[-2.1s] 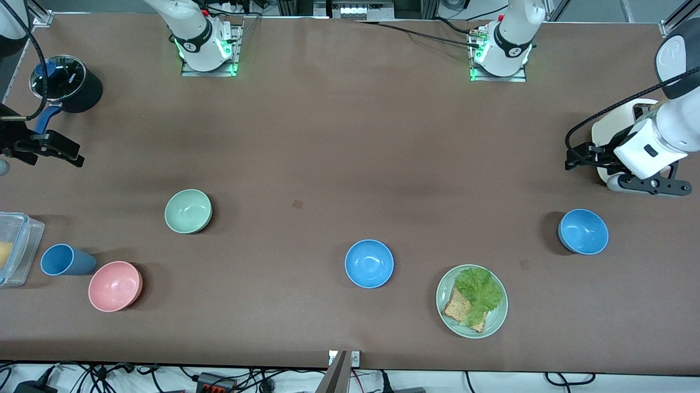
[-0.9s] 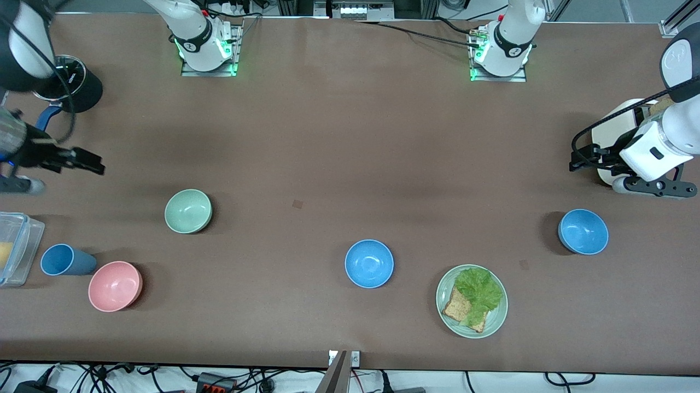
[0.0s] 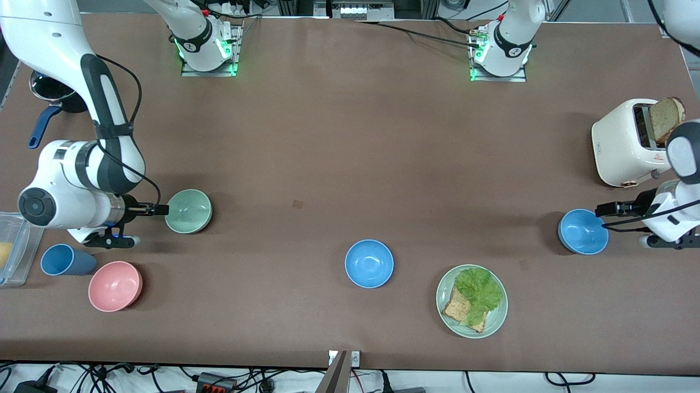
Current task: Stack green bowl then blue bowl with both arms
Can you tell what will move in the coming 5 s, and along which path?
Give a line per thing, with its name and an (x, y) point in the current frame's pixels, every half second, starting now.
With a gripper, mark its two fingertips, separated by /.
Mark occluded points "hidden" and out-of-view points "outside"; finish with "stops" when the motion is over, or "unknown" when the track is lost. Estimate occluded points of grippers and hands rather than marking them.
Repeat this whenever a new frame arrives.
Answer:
green bowl: (188, 212) (188, 212) (232, 200) (279, 188) (326, 176) (342, 173) (354, 172) (365, 170) stops
blue bowl: (583, 231) (583, 231) (583, 229) (583, 226) (583, 223) (572, 206) (561, 188) (542, 170) (465, 156) (406, 159) (383, 163)
robot's left gripper: (598, 215)/(633, 215) (605, 226)/(637, 230) (599, 229)/(625, 233) (598, 231)/(609, 233) (602, 229)/(604, 230) (603, 219)/(604, 220) (602, 200)/(604, 201) (565, 174)/(567, 174) (495, 154)/(498, 154) (426, 162)/(428, 161) (391, 160)/(393, 160)
robot's right gripper: (136, 208)/(165, 209) (151, 209)/(176, 210) (172, 210)/(175, 210) (202, 207)/(204, 207) (298, 180)/(299, 180) (339, 170)/(340, 169) (343, 171)/(347, 171) (284, 187)/(315, 190) (182, 195)/(218, 202) (115, 198)/(151, 209) (35, 181)/(75, 185)

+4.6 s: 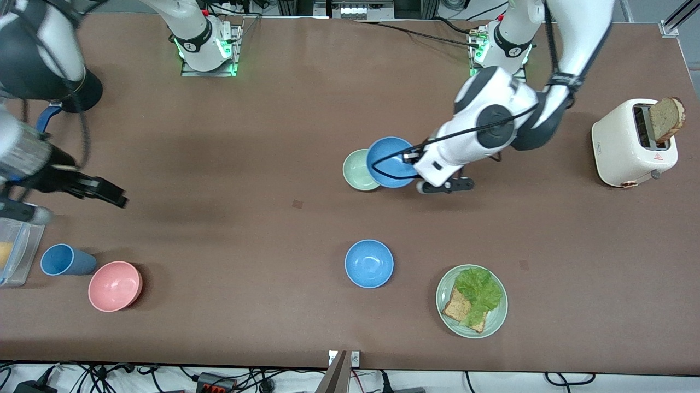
blue bowl: (392, 162) (380, 163) (368, 165) stops
robot's left gripper: (413, 162)/(415, 162) (390, 162)/(391, 162) (387, 167)/(388, 167) (384, 167)/(386, 167) (382, 171)/(395, 171) (409, 184)/(424, 184) (470, 199)/(489, 201) (522, 209)/(549, 217) (550, 202)/(588, 208) (567, 188)/(608, 190) (575, 174)/(615, 176)
robot's right gripper: (86, 195)/(124, 203) (29, 180)/(69, 182) (33, 176)/(74, 178) (35, 171)/(76, 173) (44, 149)/(84, 151) (48, 145)/(88, 146) stops

